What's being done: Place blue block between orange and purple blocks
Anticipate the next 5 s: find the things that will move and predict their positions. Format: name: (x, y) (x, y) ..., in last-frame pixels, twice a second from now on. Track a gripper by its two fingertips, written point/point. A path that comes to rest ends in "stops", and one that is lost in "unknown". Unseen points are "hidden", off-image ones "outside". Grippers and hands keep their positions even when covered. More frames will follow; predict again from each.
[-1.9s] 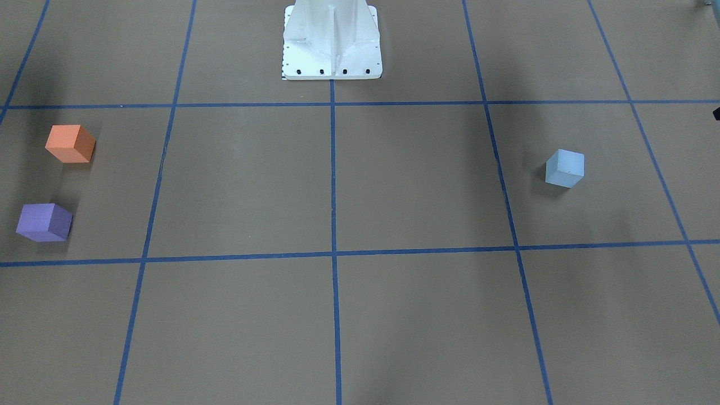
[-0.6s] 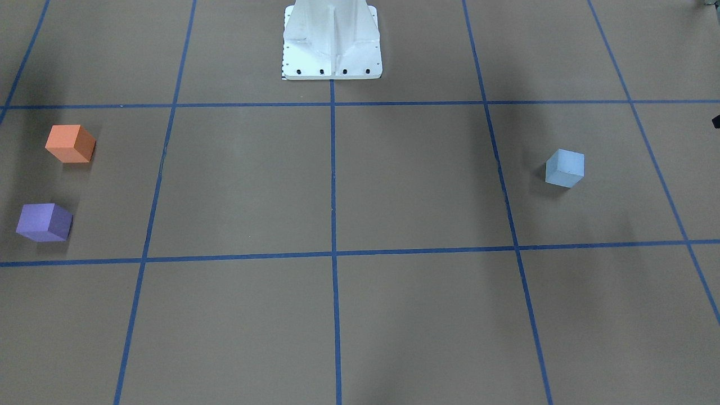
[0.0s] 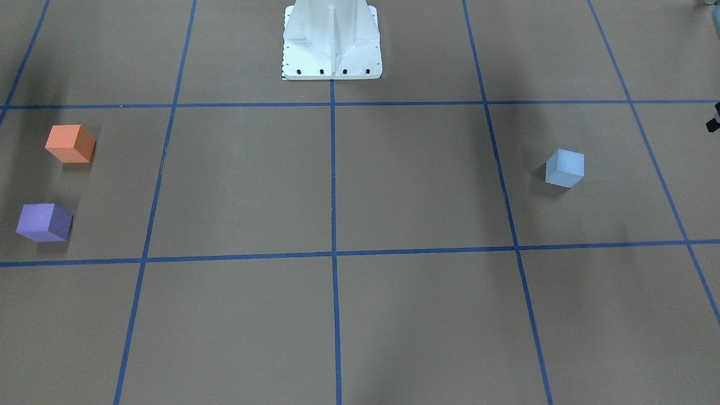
light blue block: (565, 168) (565, 168) (565, 168) (565, 168) (565, 168) (483, 161) (384, 152) (286, 144) (245, 157) (220, 164) (223, 164)
robot's left gripper: outside/(705, 129) (669, 154)/(632, 148) (613, 168)/(575, 157) (583, 171)/(547, 158) (582, 173)/(547, 162) (557, 169)/(535, 164) (433, 155)/(410, 152) (298, 141)/(272, 141) (242, 163)/(216, 164) (234, 162)/(208, 161) (236, 159)/(206, 158)

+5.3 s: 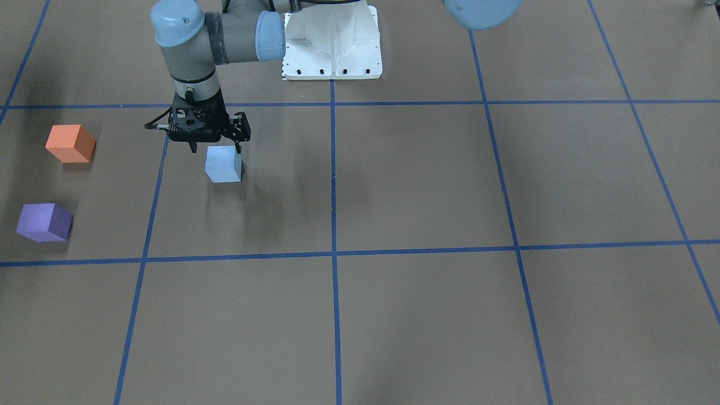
light blue block: (224, 164) (224, 164) (224, 164) (224, 164) (224, 164) (216, 165) (202, 166) (187, 167) (155, 169) (103, 171) (51, 173)
robot's left gripper: (237, 152)/(197, 151) (266, 122)/(221, 120) (372, 112)/(326, 107) (423, 116)/(377, 112) (429, 116)/(383, 112) (428, 117)/(383, 114) (429, 117)/(384, 114) (431, 119)/(386, 116) (431, 120)/(387, 117) (429, 126)/(385, 123) (428, 127)/(385, 125)
robot's right gripper: outside (3, 155)/outside (130, 167)/(85, 175) (233, 157)/(192, 160) (247, 154)/(207, 157) (244, 159)/(205, 162) (239, 164)/(202, 167) (228, 168)/(203, 170) (143, 167)/(115, 170) (78, 166)/(49, 167) (69, 175)/(41, 174)

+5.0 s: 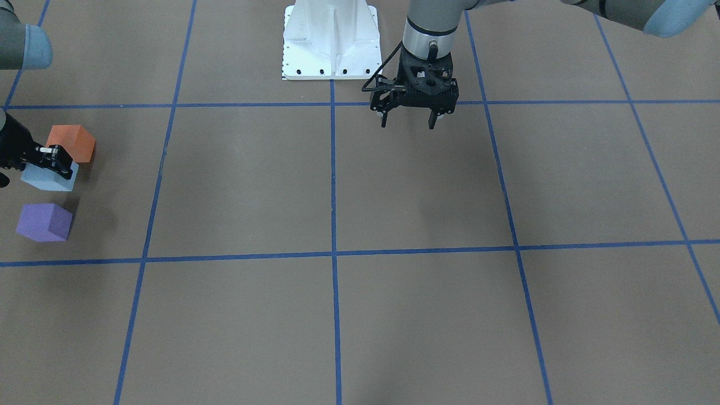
robot's left gripper: (428, 127)/(385, 125) (427, 129)/(384, 127) (426, 131)/(383, 129) (426, 132)/(382, 129) (425, 132)/(382, 130) (424, 134)/(381, 132) (424, 135)/(381, 133) (422, 135)/(379, 134) (423, 134)/(380, 132) (476, 143)/(431, 138) (576, 160)/(530, 150)
robot's right gripper: (69, 175)/(41, 174) (68, 176)/(41, 174) (68, 178)/(41, 176) (73, 178)/(45, 177) (73, 178)/(46, 177) (74, 179)/(47, 178) (76, 183)/(49, 182) (75, 185)/(43, 184) (79, 177)/(36, 177) (28, 166)/outside outside

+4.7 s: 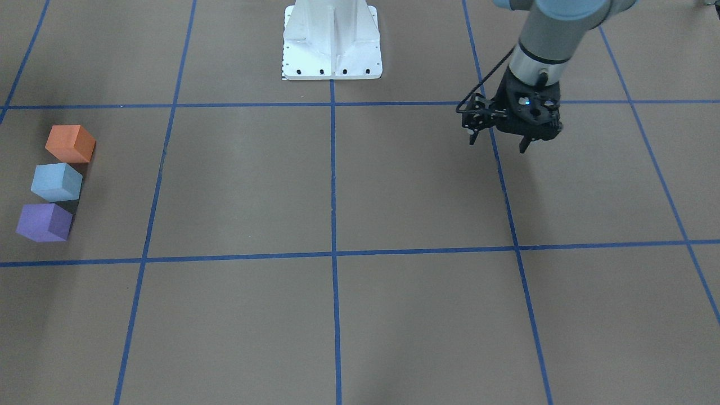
robot's left gripper: (518, 150)/(472, 142) (640, 171)/(592, 157) outside outside outside outside outside outside stops

